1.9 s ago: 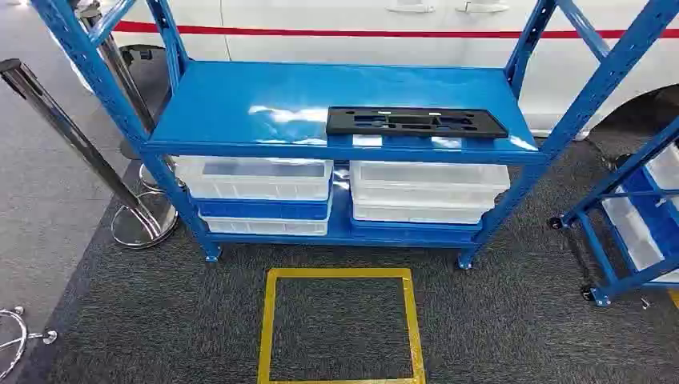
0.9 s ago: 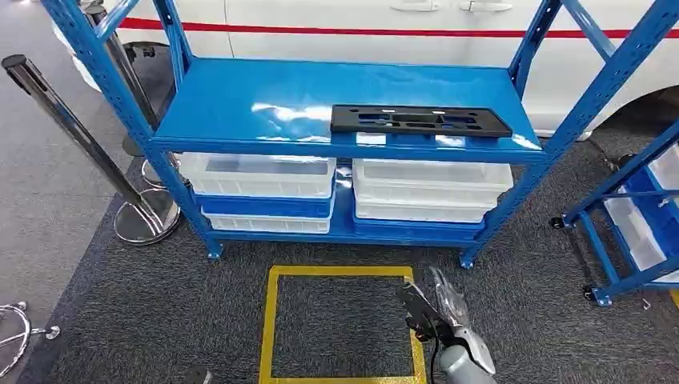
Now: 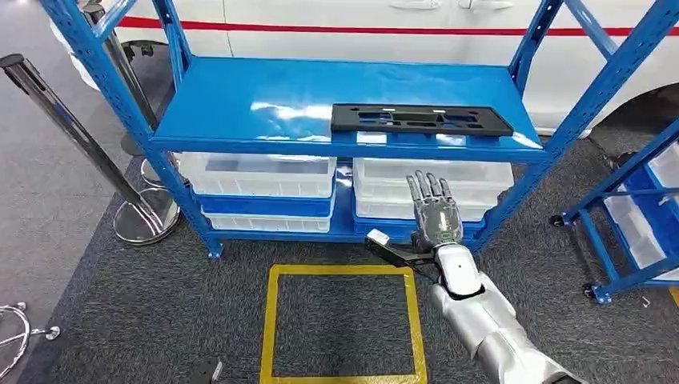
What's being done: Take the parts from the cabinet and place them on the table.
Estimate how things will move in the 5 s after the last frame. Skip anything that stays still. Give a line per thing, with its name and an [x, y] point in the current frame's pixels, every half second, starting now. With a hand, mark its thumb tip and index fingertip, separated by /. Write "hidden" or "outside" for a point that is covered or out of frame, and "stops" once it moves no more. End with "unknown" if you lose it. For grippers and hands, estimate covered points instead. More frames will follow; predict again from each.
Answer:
black license plate holder: [420, 120] [407, 117] [420, 120] [406, 117] [401, 118] [398, 119] [404, 123] [397, 123] [408, 134] [401, 166] [412, 194]
right robot hand: [413, 220]/[408, 176] [431, 176]/[424, 128] [435, 172]/[426, 122] [408, 209]/[397, 169] [405, 216]/[394, 178] [408, 216]/[398, 178] [409, 216]/[398, 179] [416, 220]/[407, 182] [423, 224]/[415, 187] [429, 227]/[424, 189] [426, 215]/[434, 158]

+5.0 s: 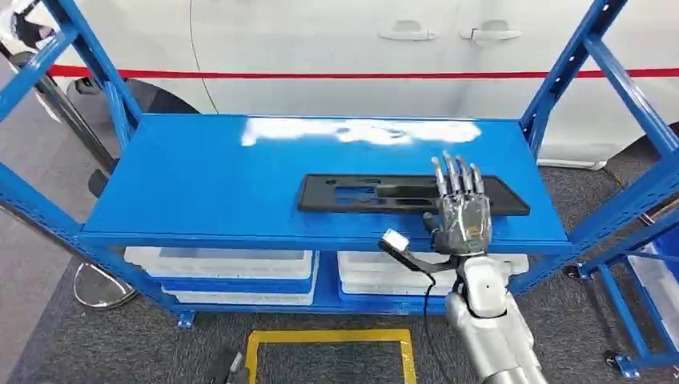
black license plate holder: [412, 194] [403, 196] [413, 198] [416, 194] [407, 184] [398, 174] [393, 167] [393, 166] [394, 164] [392, 167] [390, 173]
right robot hand: [426, 215]/[434, 158] [482, 204]/[528, 151] [483, 208]/[530, 156] [476, 213]/[519, 162] [458, 221]/[488, 168] [440, 230]/[457, 174] [428, 234]/[437, 178] stops
left robot hand: [238, 381]/[245, 371] [242, 382]/[249, 373] outside outside outside outside [244, 376]/[254, 365] stops

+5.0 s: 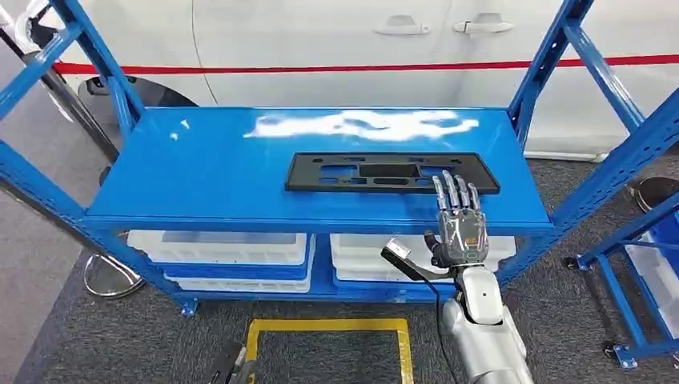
black license plate holder: [390, 173] [388, 175] [383, 184] [379, 193] [377, 200] [382, 205] [386, 210] [395, 212] [390, 213] [395, 214] [400, 215]
right robot hand: [428, 234]/[435, 177] [430, 236]/[437, 179] [430, 242]/[438, 185] [431, 248]/[440, 191] [439, 246]/[450, 191] [456, 233]/[476, 182] [473, 221]/[501, 174] [468, 227]/[501, 174] [483, 225]/[524, 173] [484, 237]/[524, 185] [486, 248]/[523, 198]

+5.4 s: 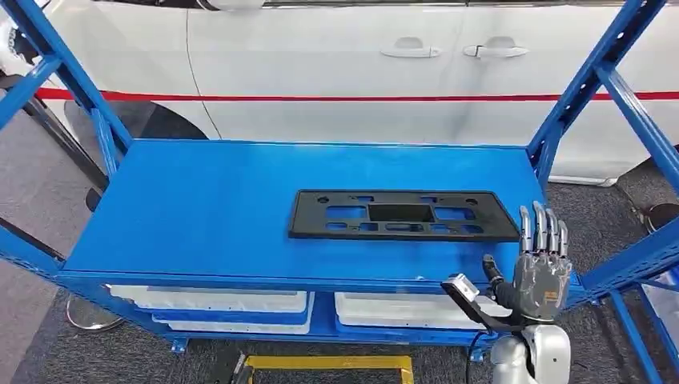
black license plate holder: [403, 215] [393, 214] [393, 214] [386, 214] [398, 214] [387, 213] [385, 213] [389, 213] [396, 214] [387, 213] [395, 214]
right robot hand: [487, 258]/[523, 208] [473, 252]/[504, 201] [466, 254]/[491, 201] [456, 256]/[474, 203] [450, 259]/[464, 205] [437, 256]/[457, 200] [421, 252]/[433, 196] [406, 249]/[411, 193] [399, 253]/[405, 196] [393, 259]/[391, 203] [391, 253]/[386, 198]

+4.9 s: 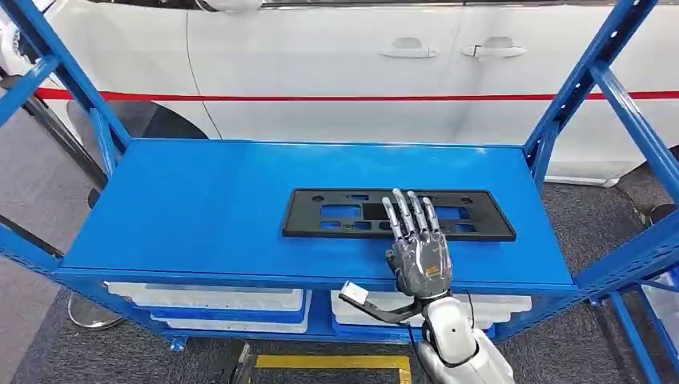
black license plate holder: [397, 214] [387, 212] [397, 213] [403, 212] [405, 211] [396, 210] [395, 210] [396, 212] [392, 216] [387, 218] [382, 220]
right robot hand: [389, 254]/[385, 198] [397, 250]/[392, 194] [397, 259]/[389, 209] [405, 258]/[400, 207] [419, 251]/[419, 196] [428, 247]/[429, 189] [430, 237]/[428, 203] [429, 228]/[426, 208] [428, 223]/[425, 200] [418, 205]/[415, 184] [402, 178]/[400, 162]

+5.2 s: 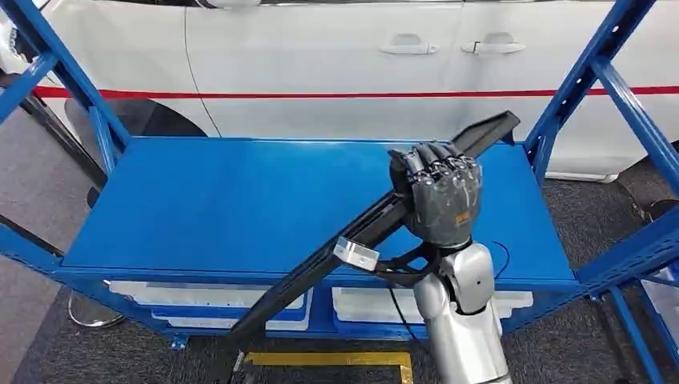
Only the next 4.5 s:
black license plate holder: [380, 221] [345, 239] [319, 258] [305, 274] [302, 283] [319, 257] [321, 242] [318, 231] [312, 231] [296, 248]
right robot hand: [396, 168]/[394, 153] [349, 189]/[341, 173] [316, 210]/[305, 193] [302, 229]/[290, 213] [286, 246]/[273, 230] [322, 198]/[311, 180] [329, 176]/[318, 158] [324, 165]/[314, 147] [316, 163]/[305, 146] [300, 176]/[290, 158]

